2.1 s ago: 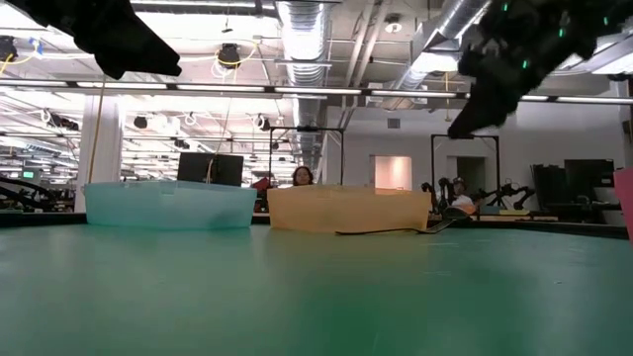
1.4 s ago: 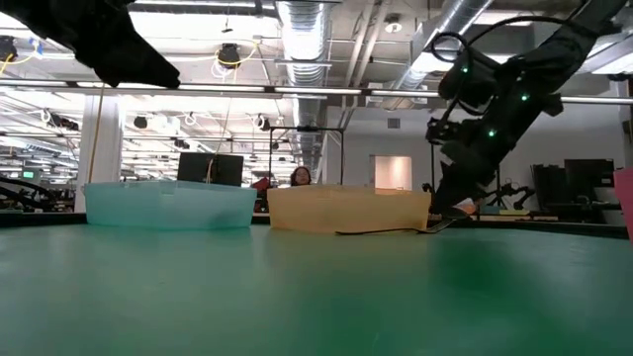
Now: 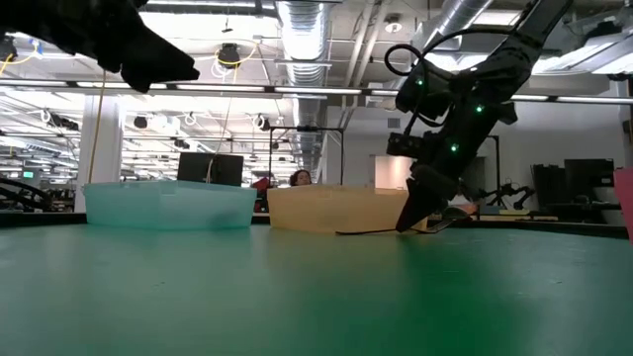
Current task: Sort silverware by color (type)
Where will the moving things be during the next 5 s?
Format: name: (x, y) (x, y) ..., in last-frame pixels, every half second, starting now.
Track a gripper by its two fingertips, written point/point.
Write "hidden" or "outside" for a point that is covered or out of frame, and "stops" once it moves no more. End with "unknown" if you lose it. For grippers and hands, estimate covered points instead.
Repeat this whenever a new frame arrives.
black fork: (405, 229) (405, 229) (403, 229) (407, 232) (416, 238) (419, 240) (419, 240) (419, 240) (418, 240) (413, 240) (408, 240)
robot's left gripper: (197, 73)/(192, 63) (190, 56)/(185, 44) (190, 57)/(186, 45) (190, 57)/(185, 46) stops
robot's right gripper: (396, 231)/(399, 226) (388, 235)/(392, 230) (389, 241)/(392, 237) (398, 248)/(399, 248) (370, 207)/(368, 209) (378, 188)/(384, 191) (379, 203)/(387, 201) (381, 247)/(390, 241) (387, 252)/(395, 248) (392, 252)/(395, 251) (384, 245)/(385, 245)

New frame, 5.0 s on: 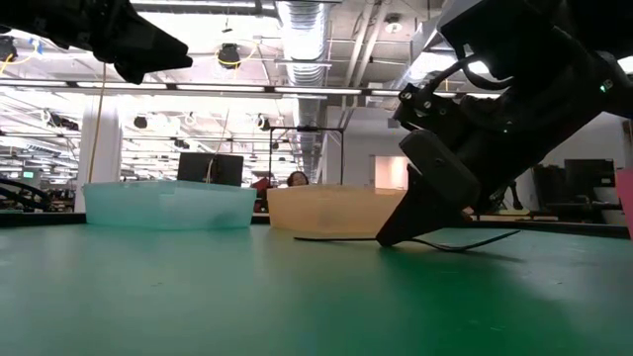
black fork: (408, 240) (378, 219) (326, 154) (329, 100) (334, 99) (334, 112) (328, 114) (337, 144) (346, 175) (357, 194) hidden
robot's right gripper: (384, 245)/(385, 245) (359, 222)/(360, 223) (307, 155)/(308, 155) (310, 101)/(311, 101) (324, 95)/(325, 95) (325, 112)/(325, 111) (318, 114)/(318, 114) (322, 164)/(323, 164) (338, 178)/(338, 178) (342, 196)/(342, 197) (340, 211)/(340, 211)

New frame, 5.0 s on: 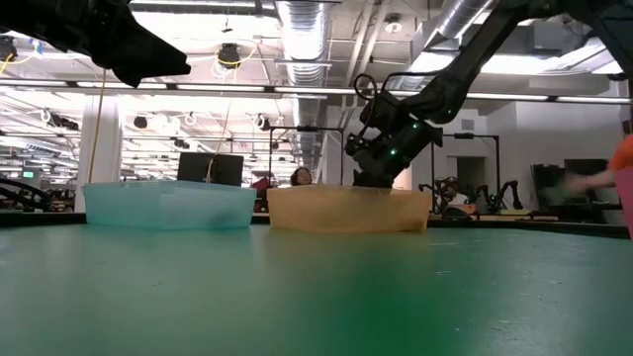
robot's left gripper: (188, 69)/(185, 60) (188, 69)/(185, 60) (188, 68)/(185, 59) (194, 41)/(192, 26) (190, 6)/outside (161, 24)/(158, 5) (156, 52)/(150, 33) (146, 64)/(135, 43) (147, 71)/(138, 52) (134, 57)/(116, 39) (136, 80)/(121, 65)
robot's right gripper: (340, 211)/(340, 211) (342, 215)/(345, 215) (341, 158)/(346, 161) (385, 19)/(387, 30) outside outside outside/(523, 5) (512, 22)/(499, 44) (494, 74)/(489, 89) (528, 79)/(509, 93) (519, 86)/(503, 97)

